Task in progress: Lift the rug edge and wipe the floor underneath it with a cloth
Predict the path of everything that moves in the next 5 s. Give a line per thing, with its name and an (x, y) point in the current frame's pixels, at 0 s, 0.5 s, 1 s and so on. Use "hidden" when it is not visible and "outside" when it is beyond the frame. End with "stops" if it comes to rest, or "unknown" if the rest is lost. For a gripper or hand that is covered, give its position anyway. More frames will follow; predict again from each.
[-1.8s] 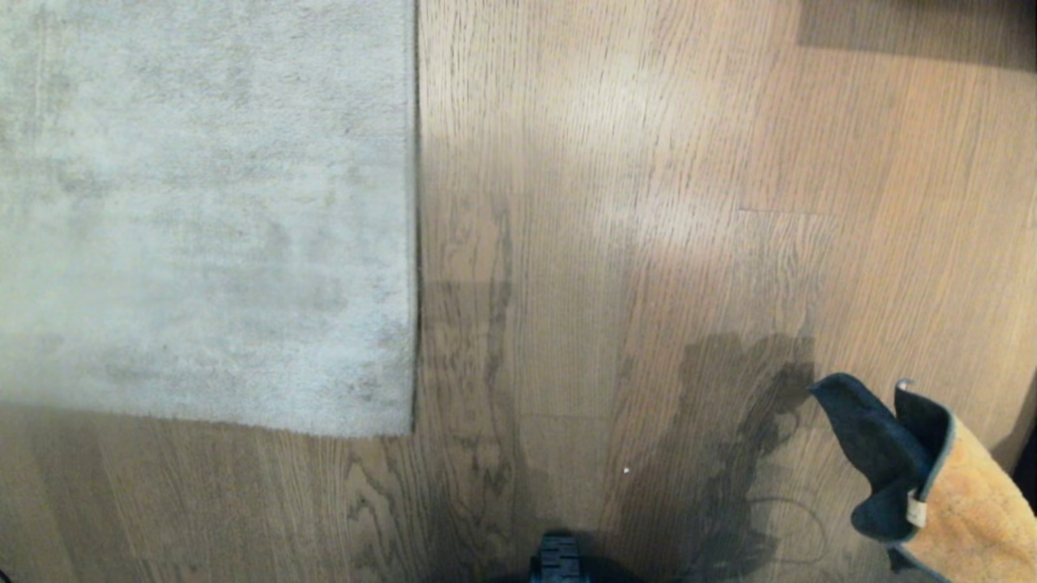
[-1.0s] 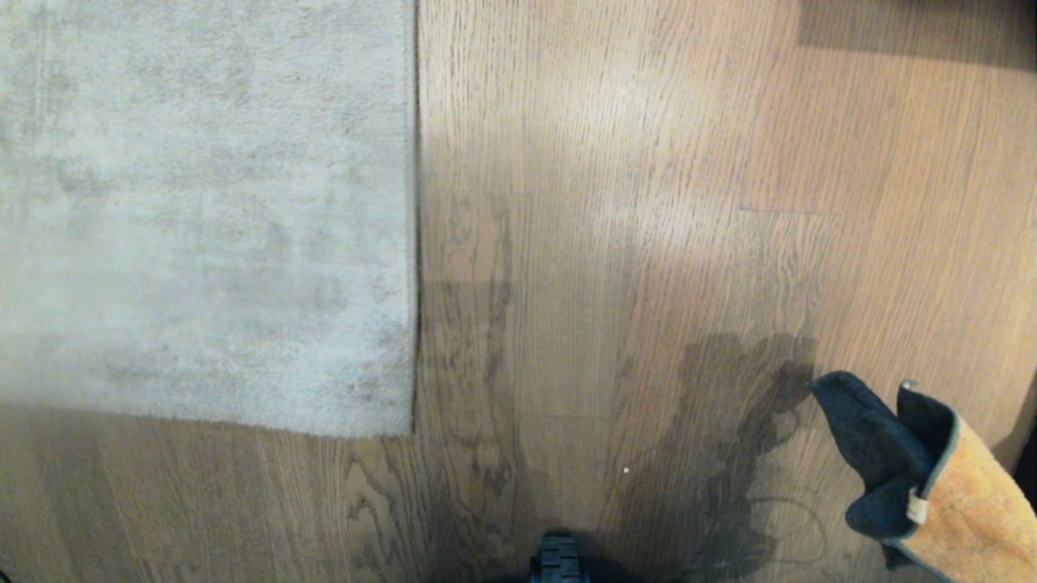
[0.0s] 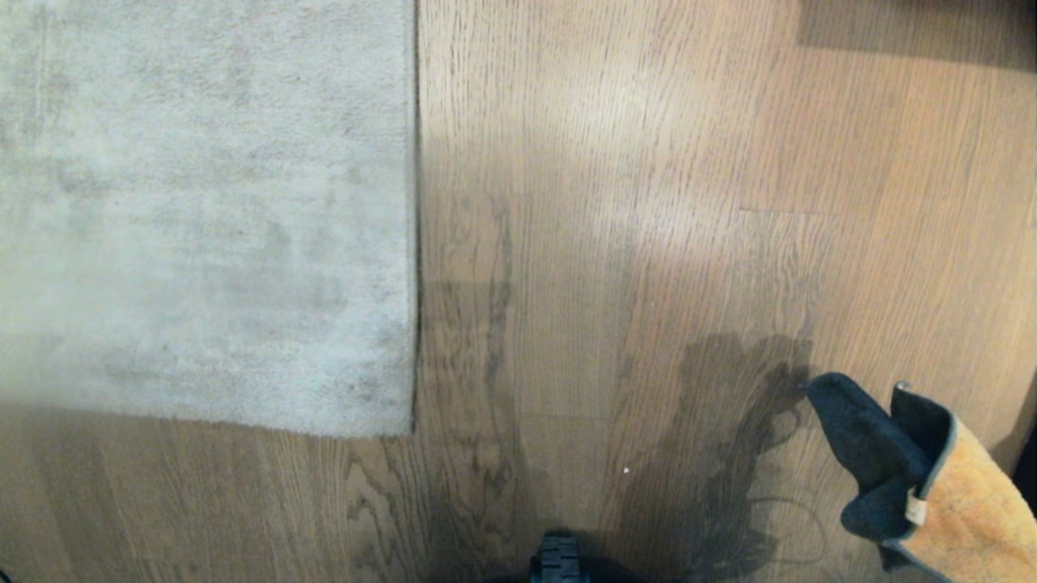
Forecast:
robot's left gripper: outside outside outside (174, 544) (333, 450) (405, 416) (405, 395) (393, 378) (385, 355) (396, 346) (389, 346)

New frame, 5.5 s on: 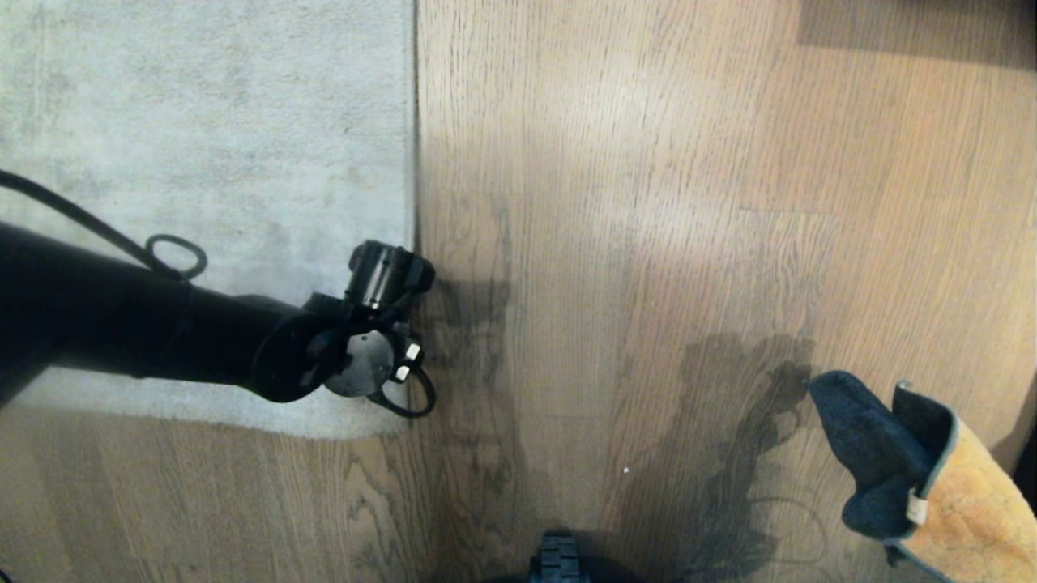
robot's left gripper: (376, 339) (358, 327) (343, 313) (333, 295) (328, 271) (330, 249) (334, 272) (333, 333) (340, 356) (342, 374) (334, 378)

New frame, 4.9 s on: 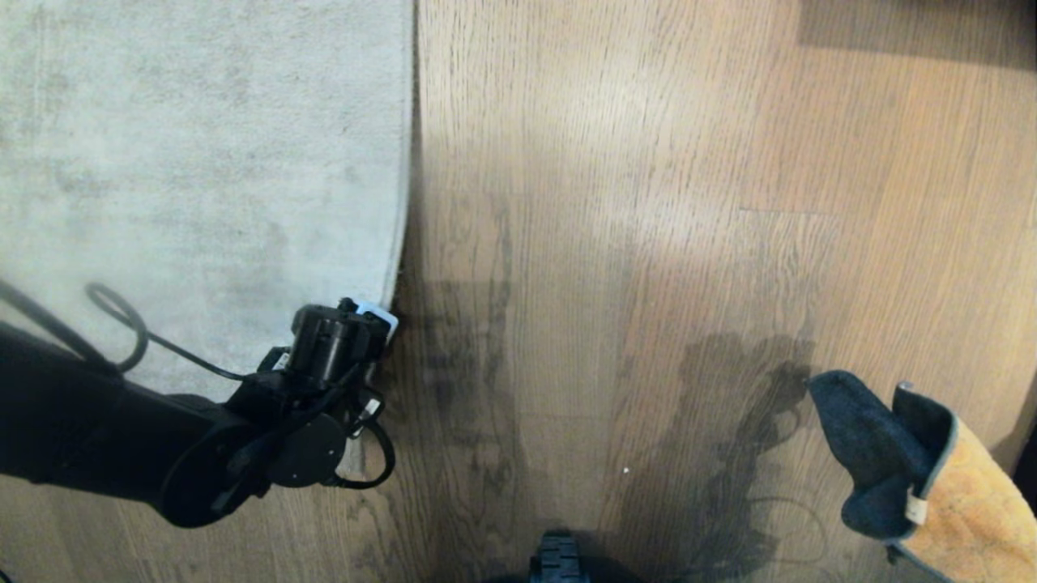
light grey rug: (199, 215) (199, 214) (197, 210) (196, 207) (191, 202) (186, 196) (179, 189) stops
robot's left gripper: (334, 380) (330, 372) (327, 362) (322, 355) (305, 344) (261, 344) (214, 330) (197, 327) stops

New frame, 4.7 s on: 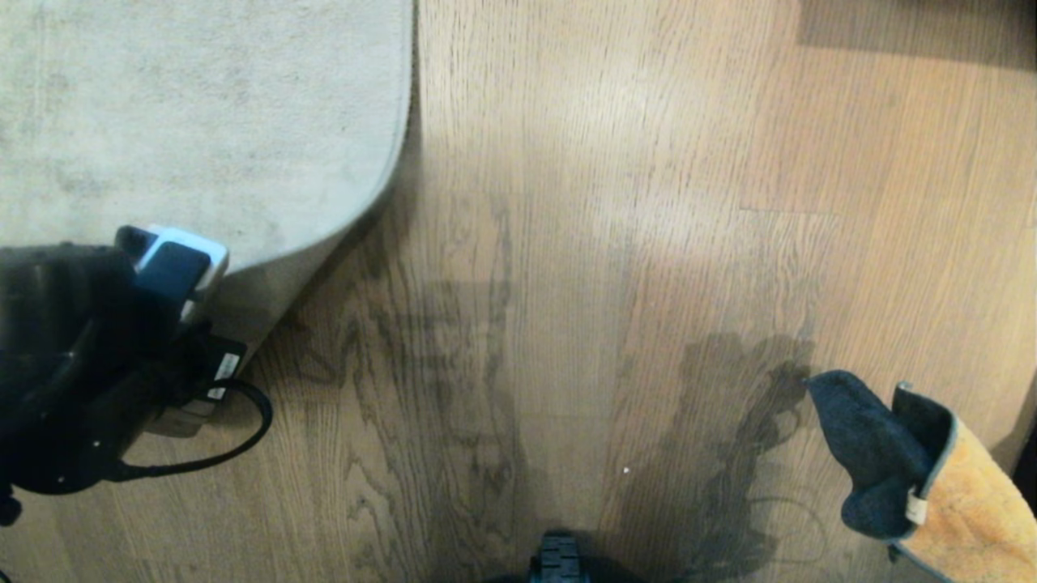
light grey rug: (177, 188) (178, 189) (180, 190) (183, 193) (191, 200) (193, 206) stops
robot's left gripper: (195, 327) (195, 330) (195, 331) (197, 330) (196, 333) (195, 334) (194, 331) (192, 330) (204, 338) (208, 344) (213, 348)

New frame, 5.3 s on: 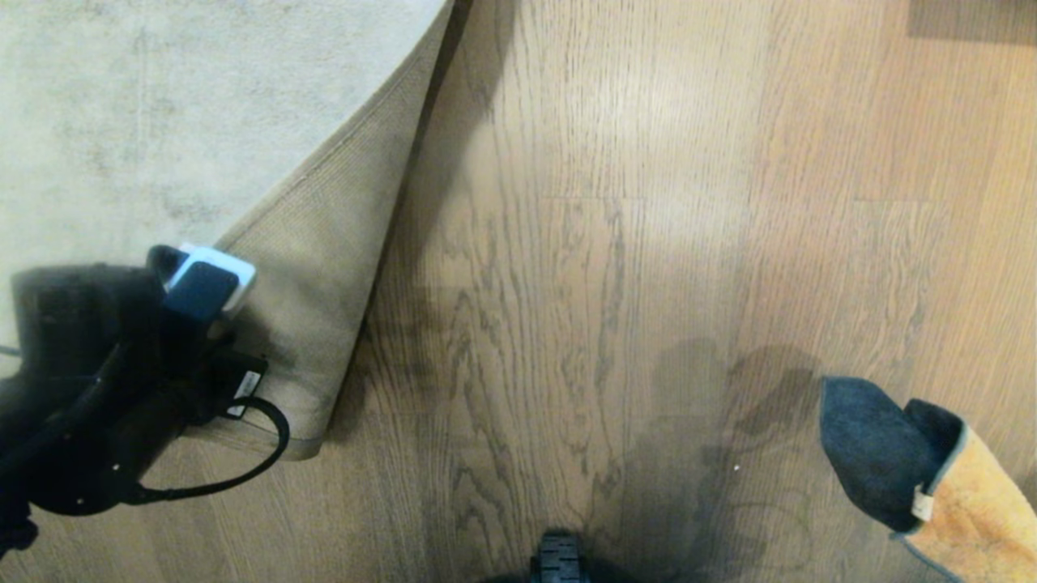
orange and dark grey cloth: (938, 491) (926, 485) (937, 468) (901, 446) (865, 424) (814, 398) (732, 362) (628, 329) (543, 301) (522, 297) (516, 296)
robot's right gripper: outside outside outside outside outside (1007, 515) (867, 451) (692, 408) (551, 372) (488, 368) (465, 365)

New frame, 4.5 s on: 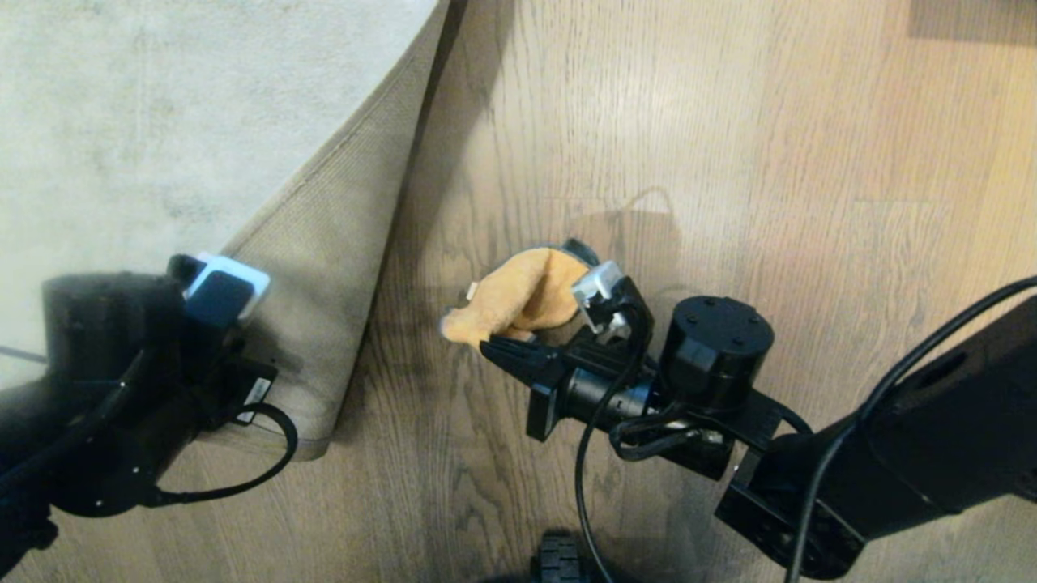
orange and dark grey cloth: (520, 296) (516, 296) (515, 292) (515, 287) (515, 270) (516, 228) (522, 223) (517, 258) (504, 288) (500, 284) (497, 282)
robot's right gripper: (486, 368) (464, 366) (466, 381) (483, 362) (468, 317) (470, 258) (474, 263) (475, 327) (463, 383) (454, 375) (463, 310)

